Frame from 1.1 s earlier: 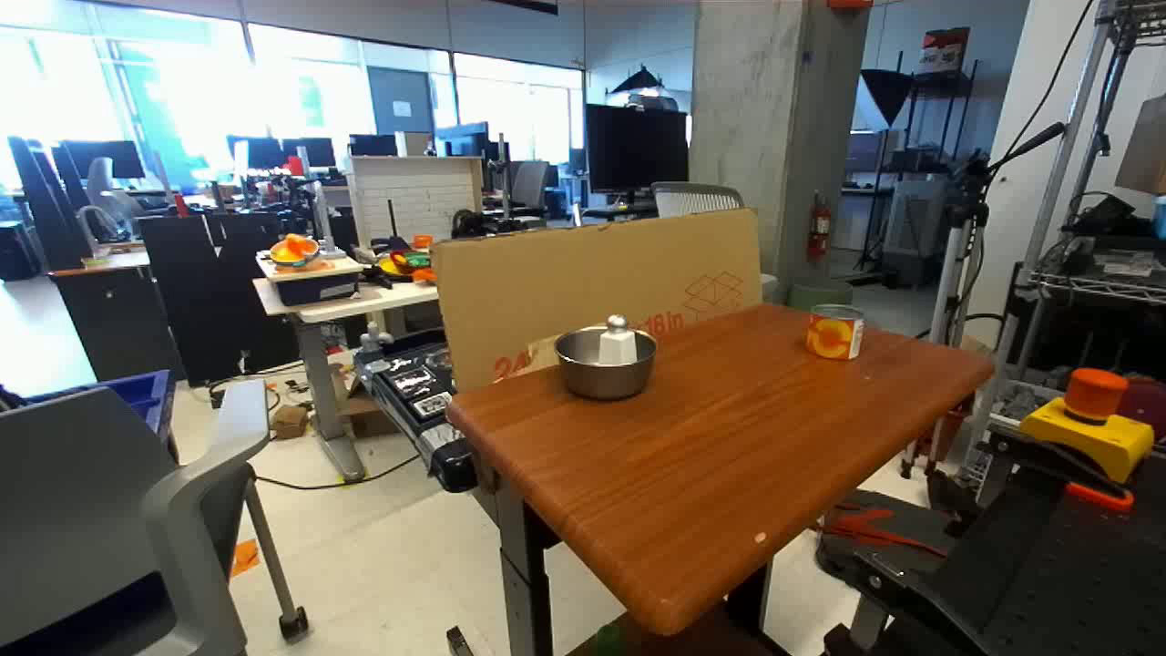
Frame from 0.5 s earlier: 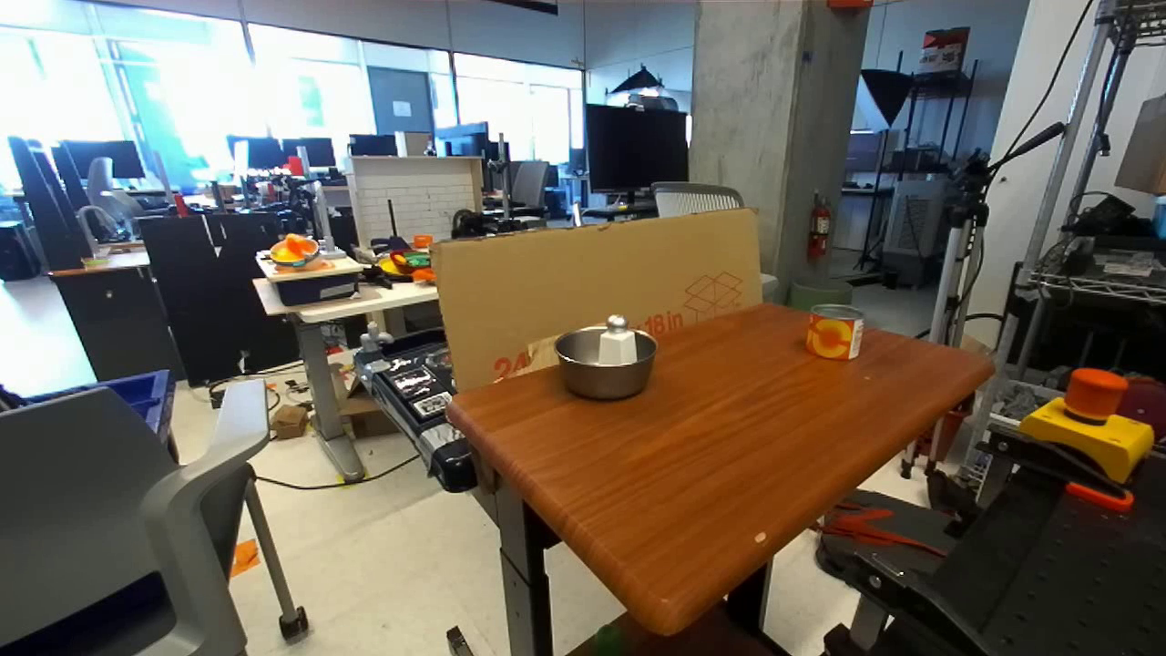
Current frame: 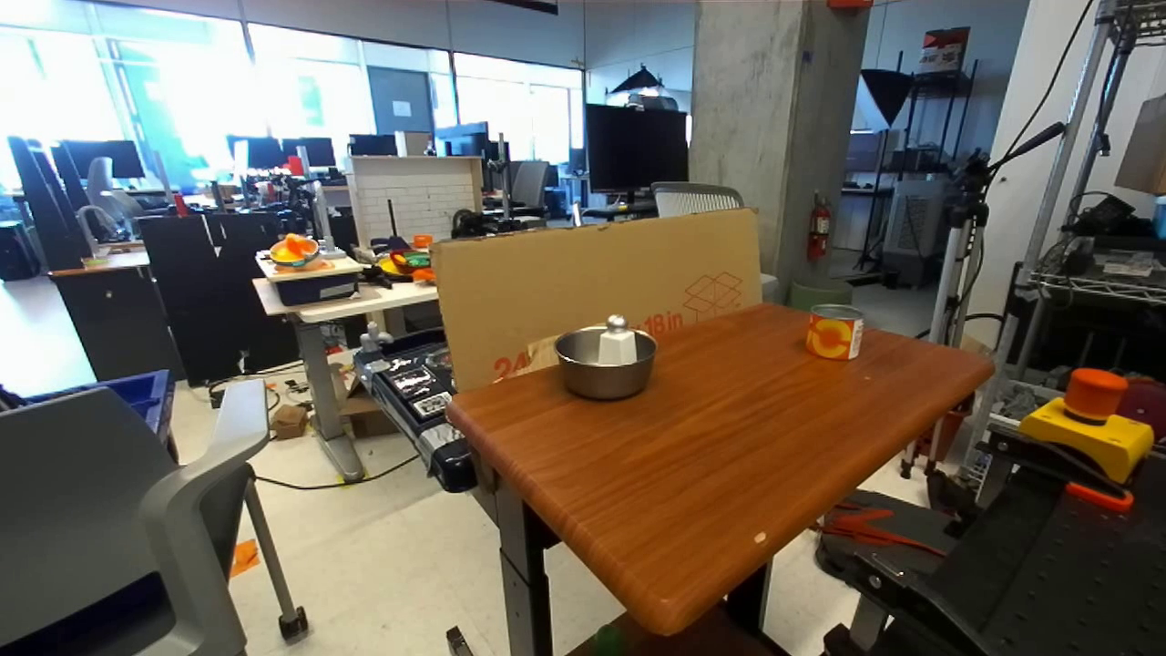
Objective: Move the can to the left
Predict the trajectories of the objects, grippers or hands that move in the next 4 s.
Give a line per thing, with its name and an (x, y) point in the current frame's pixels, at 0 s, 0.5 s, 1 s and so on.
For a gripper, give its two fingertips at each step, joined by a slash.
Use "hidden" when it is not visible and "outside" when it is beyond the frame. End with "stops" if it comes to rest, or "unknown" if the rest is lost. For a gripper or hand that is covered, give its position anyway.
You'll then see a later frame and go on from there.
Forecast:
orange can of peaches: (834, 332) (834, 332) (834, 332) (834, 332) (834, 332) (834, 332) (829, 335) (810, 352) (800, 383)
black robot gripper: outside (1060, 73)/(1130, 42) (1014, 136)/(1091, 106) (964, 200)/(1042, 166) (929, 246)/(1000, 203) (897, 286)/(961, 236) (870, 307)/(932, 258) (812, 330)/(884, 292) (771, 348)/(843, 310)

